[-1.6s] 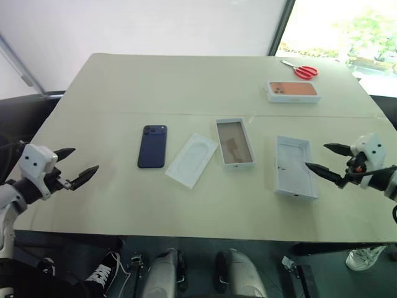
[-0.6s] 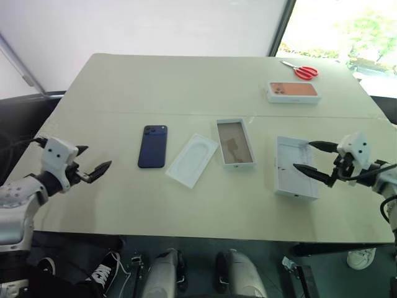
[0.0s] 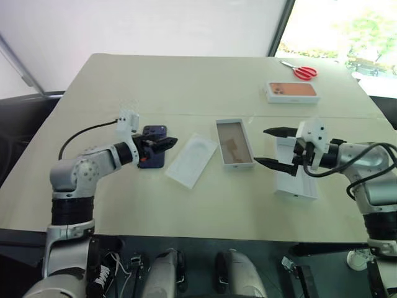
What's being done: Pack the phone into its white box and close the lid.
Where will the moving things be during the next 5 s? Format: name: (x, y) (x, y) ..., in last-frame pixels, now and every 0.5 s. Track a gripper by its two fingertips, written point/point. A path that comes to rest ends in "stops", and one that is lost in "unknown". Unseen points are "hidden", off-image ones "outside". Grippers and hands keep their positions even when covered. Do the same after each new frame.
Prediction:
white insert tray: (192, 161) (195, 163) (198, 165) (201, 166) (207, 167) (207, 168) (207, 168) (208, 168) (210, 167) (206, 157) (191, 143)
left gripper: (161, 136)/(178, 139) (173, 142)/(184, 144) (184, 149)/(191, 148) (188, 153)/(192, 151) (186, 153)/(190, 151) (186, 157)/(192, 153) (188, 163)/(198, 155) (191, 163)/(198, 154) (194, 161)/(199, 158) (189, 153)/(192, 151) (175, 139)/(177, 137)
right gripper: (263, 131)/(253, 158) (263, 131)/(253, 158) (264, 131)/(253, 158) (264, 132)/(252, 158) (262, 132)/(251, 159) (260, 133)/(249, 160) (259, 133)/(247, 160) (259, 133)/(247, 159) (259, 132)/(247, 159) (254, 136)/(245, 163) (246, 145)/(239, 171)

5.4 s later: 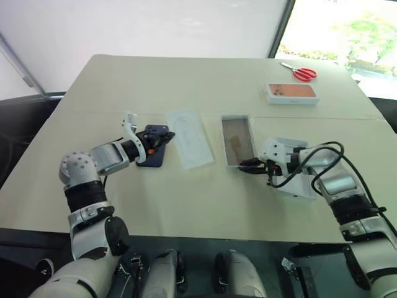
white insert tray: (190, 138) (189, 131) (194, 126) (205, 139) (207, 146) (210, 153) stops
white box base with brown interior: (239, 142) (232, 147) (217, 153) (212, 155) stops
left gripper: (173, 135)/(176, 133) (172, 128)/(175, 126) (176, 123)/(178, 121) (187, 133)/(190, 132) (192, 138)/(197, 135) (197, 142)/(203, 138) (189, 131)/(194, 129) (152, 119)/(169, 119) (151, 127)/(157, 121) (125, 144)/(135, 132) (138, 143)/(147, 134)
right gripper: (239, 163)/(238, 168) (230, 166)/(228, 170) (226, 165)/(224, 176) (246, 149)/(243, 178) (247, 146)/(241, 173) (249, 143)/(240, 168) (235, 130)/(225, 155) (208, 157)/(208, 160) (205, 145)/(205, 148) (166, 142)/(166, 144) (164, 147)/(164, 150)

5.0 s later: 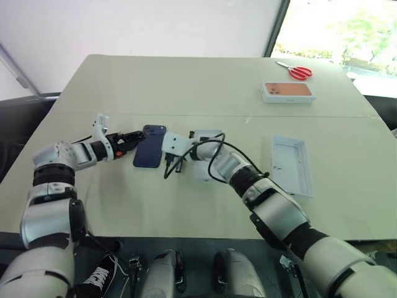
dark blue phone: (153, 147) (152, 145) (150, 144) (153, 145) (152, 143) (147, 138) (150, 137) (157, 137) (161, 137) (160, 133) (160, 120)
white insert tray: (211, 154) (211, 154) (211, 154) (211, 154) (211, 154) (211, 154) (212, 154) (214, 154) (211, 151) (204, 149) (196, 146)
white box base with brown interior: (212, 155) (212, 155) (212, 155) (212, 155) (212, 155) (212, 155) (213, 155) (214, 155) (211, 153) (204, 150) (196, 147)
left gripper: (138, 143)/(147, 134) (143, 145)/(155, 136) (150, 148)/(159, 142) (151, 149)/(156, 145) (150, 148)/(154, 143) (146, 143)/(149, 139) (149, 142)/(152, 138) (156, 141)/(159, 137) (159, 141)/(163, 137) (158, 137)/(161, 133) (159, 124)/(162, 120)
right gripper: (164, 147)/(164, 150) (164, 147)/(163, 150) (164, 147)/(163, 150) (165, 147)/(164, 150) (166, 147)/(165, 150) (166, 117)/(160, 129) (188, 134)/(181, 154) (202, 157)/(199, 172) (209, 169)/(209, 176) (201, 166)/(199, 175) (195, 159)/(190, 178)

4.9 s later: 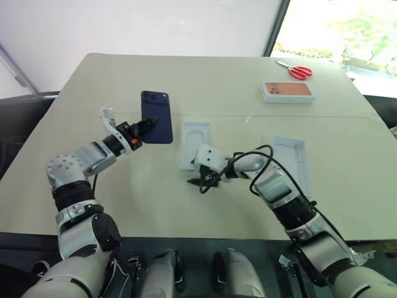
dark blue phone: (156, 117) (176, 129) (192, 141) (197, 146) (197, 147) (197, 147) (215, 152) (247, 156) (254, 157) (253, 156) (251, 155)
white insert tray: (195, 146) (197, 147) (197, 148) (197, 148) (197, 148) (197, 148) (215, 153) (247, 157) (254, 157) (253, 156) (251, 155)
white box base with brown interior: (195, 147) (197, 148) (197, 149) (197, 149) (197, 149) (197, 149) (215, 154) (247, 158) (255, 158) (253, 158) (251, 157)
white box lid: (295, 168) (295, 168) (295, 168) (295, 168) (295, 168) (295, 168) (299, 170) (304, 173) (306, 174) (310, 173) (315, 173)
left gripper: (155, 122)/(158, 118) (175, 133)/(179, 129) (186, 142)/(193, 133) (184, 143)/(194, 130) (171, 137)/(176, 132) (178, 148)/(181, 143) (197, 153)/(199, 149) (228, 156)/(230, 153) (234, 154)/(236, 151) (219, 148)/(224, 152) (201, 141)/(208, 154)
right gripper: (190, 162)/(186, 181) (213, 146)/(206, 165) (226, 136)/(218, 155) (223, 136)/(215, 155) (221, 133)/(215, 147) (215, 143)/(214, 147) (231, 152)/(231, 155) (264, 155)/(263, 158) (271, 156)/(271, 159) (279, 154)/(273, 159) (289, 151)/(275, 159)

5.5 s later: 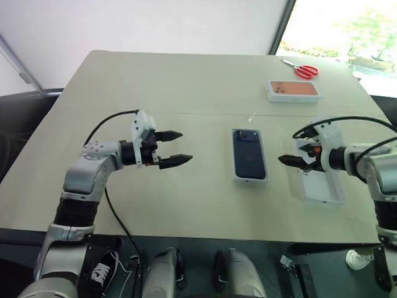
white box lid: (319, 172) (319, 172) (319, 172) (319, 172) (298, 152) (259, 144) (218, 142) (207, 145) (200, 148) stops
left gripper: (183, 135)/(193, 156) (186, 136)/(194, 164) (187, 133)/(197, 161) (187, 131)/(198, 158) (186, 131)/(198, 156) (186, 127)/(195, 143) (185, 123)/(192, 128) (185, 129)/(192, 132) (181, 131)/(190, 136) (176, 124)/(192, 133) (176, 118)/(193, 128)
right gripper: (298, 148)/(278, 158) (305, 168)/(282, 173) (299, 169)/(290, 172) (296, 168)/(291, 170) (281, 150)/(277, 152) (252, 142)/(246, 141) (220, 138)/(213, 132) (216, 139)/(213, 133) (217, 142)/(214, 139) (219, 142)/(209, 144) (223, 140)/(205, 147)

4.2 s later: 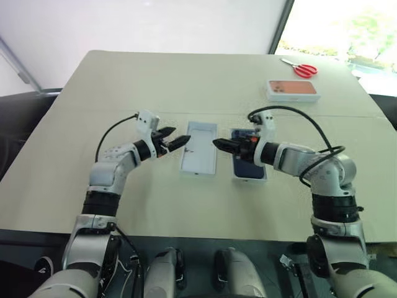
white box lid: (199, 149) (199, 149) (199, 149) (199, 149) (199, 149) (200, 148) (222, 140) (270, 142) (299, 163) stops
left gripper: (176, 128)/(191, 136) (176, 122)/(192, 131) (175, 118)/(193, 128) (173, 121)/(190, 132) (175, 119)/(192, 130) (176, 117)/(193, 128) (174, 116)/(192, 128) (175, 116)/(192, 129) (182, 118)/(199, 132) (184, 124)/(199, 139) (195, 137)/(207, 160)
right gripper: (216, 143)/(212, 142) (220, 141)/(208, 145) (223, 141)/(204, 149) (221, 147)/(204, 153) (217, 151)/(200, 156) (212, 150)/(205, 151) (235, 137)/(230, 137) (285, 142)/(281, 140) (317, 161)/(309, 160) (323, 147)/(298, 151) (296, 160)/(272, 166)

